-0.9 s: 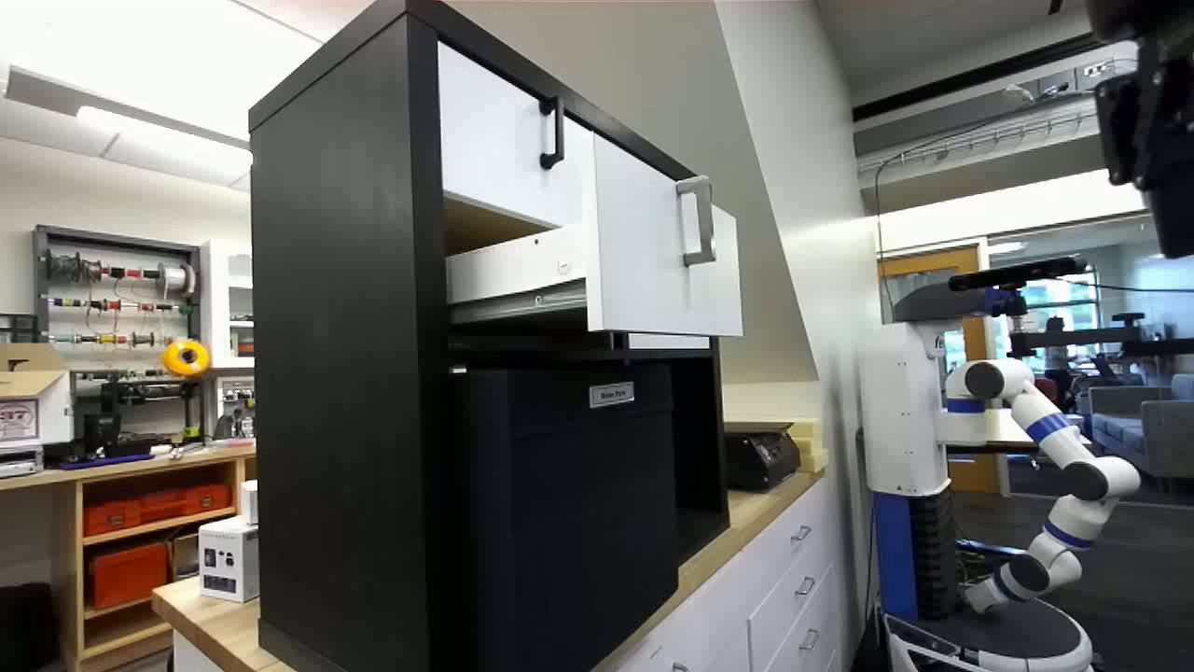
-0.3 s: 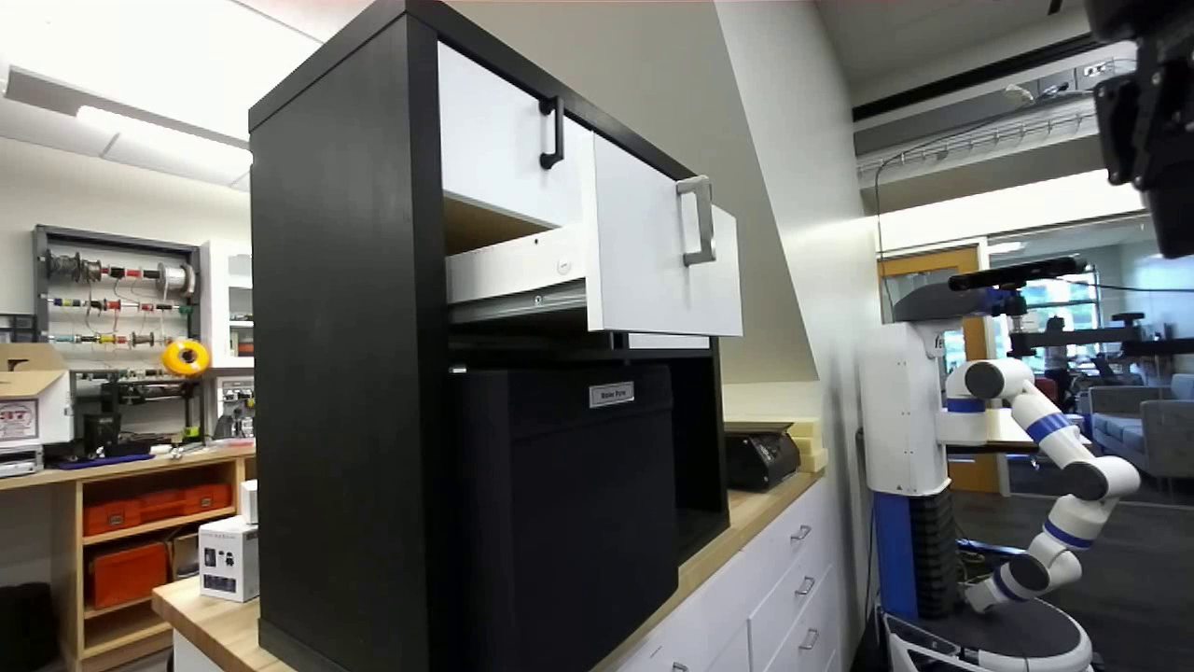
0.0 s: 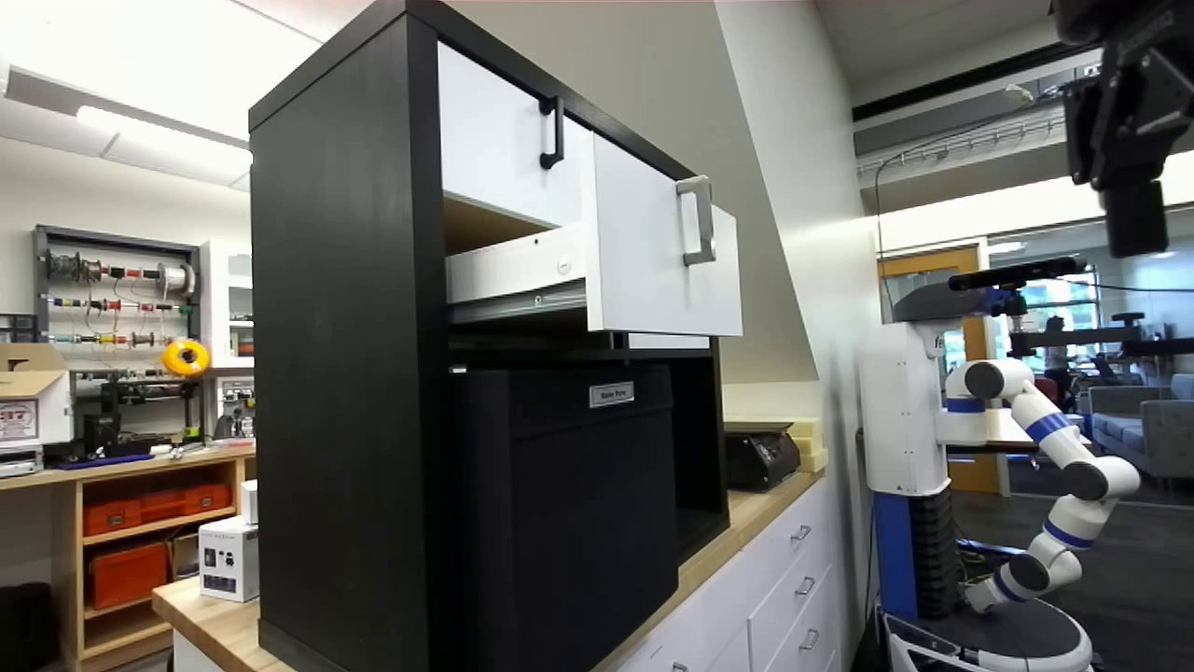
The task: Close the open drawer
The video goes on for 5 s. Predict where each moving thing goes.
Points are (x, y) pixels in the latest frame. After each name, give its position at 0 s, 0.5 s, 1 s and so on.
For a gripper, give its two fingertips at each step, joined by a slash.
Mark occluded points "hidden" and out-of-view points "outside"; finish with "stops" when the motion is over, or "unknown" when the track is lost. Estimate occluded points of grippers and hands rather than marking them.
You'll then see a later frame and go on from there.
gripper: (1137, 252)/outside (1011, 259)/(1054, 255) (932, 257)/(925, 250) (857, 233)/(828, 221) (846, 227)/(814, 214) (843, 234)/(811, 221) (800, 252)/(763, 243) (760, 258)/(722, 254) (725, 264)/(697, 260) (707, 265)/(697, 264) (702, 265)/(696, 265)

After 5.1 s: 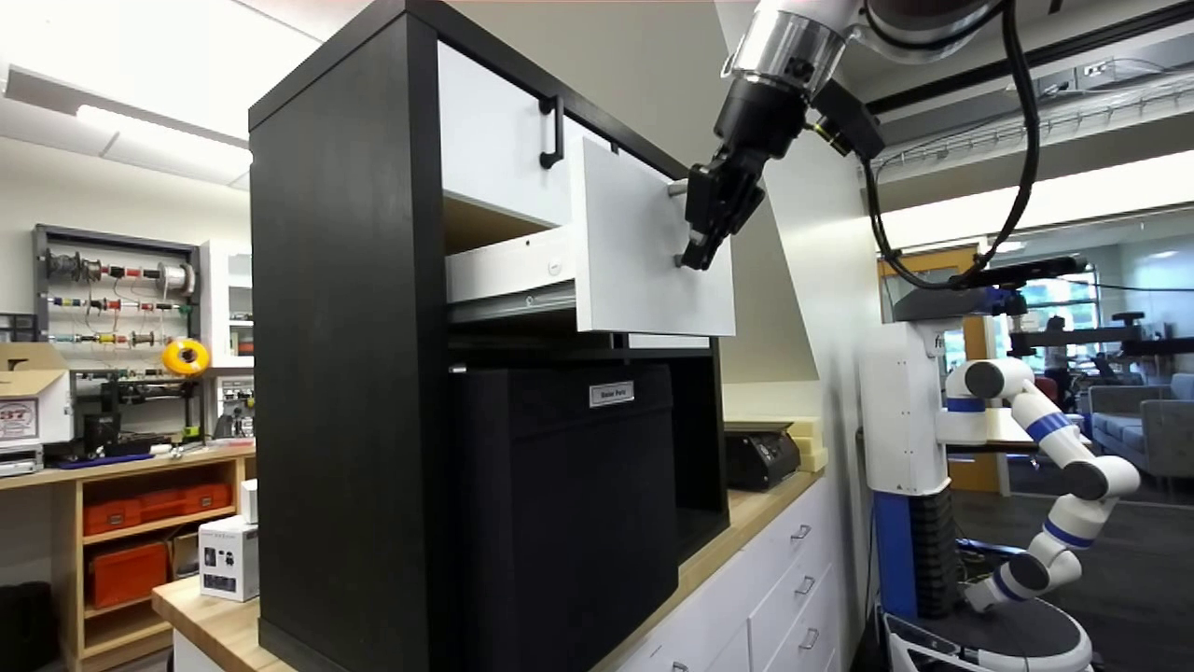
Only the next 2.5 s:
white drawer with silver handle: (612, 256) (584, 262) (555, 268) (535, 275) stops
gripper: (696, 267)/(690, 267) (646, 274)/(639, 275) (602, 282)/(595, 282) (565, 291)/(557, 291) (571, 290)/(555, 290) (609, 265)/(572, 263)

